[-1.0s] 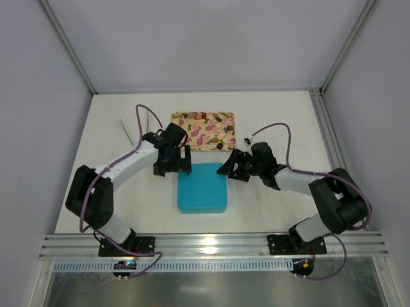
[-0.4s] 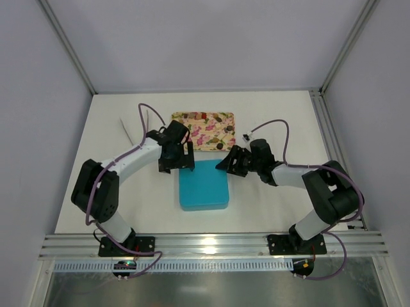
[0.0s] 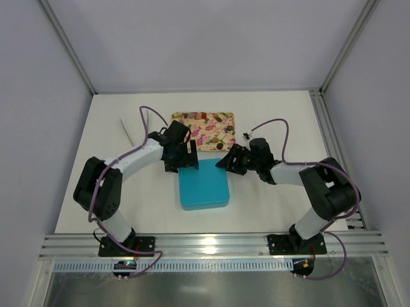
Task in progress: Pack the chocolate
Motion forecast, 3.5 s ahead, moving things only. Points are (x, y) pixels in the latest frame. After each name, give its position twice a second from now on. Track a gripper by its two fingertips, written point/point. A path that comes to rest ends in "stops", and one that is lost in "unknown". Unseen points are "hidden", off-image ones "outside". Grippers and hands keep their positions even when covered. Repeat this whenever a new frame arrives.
robot's left gripper: (178, 174)/(196, 171) (179, 175)/(196, 171) (180, 178)/(198, 172) (180, 177)/(195, 170) (181, 178)/(194, 171) (180, 175)/(192, 168) (163, 165)/(182, 160) (151, 160)/(172, 155)
robot's right gripper: (217, 166)/(225, 169) (218, 164)/(225, 167) (215, 164)/(226, 167) (214, 164)/(226, 167) (215, 165)/(227, 168) (218, 168)/(229, 172) (228, 149)/(241, 152) (247, 141)/(263, 142)

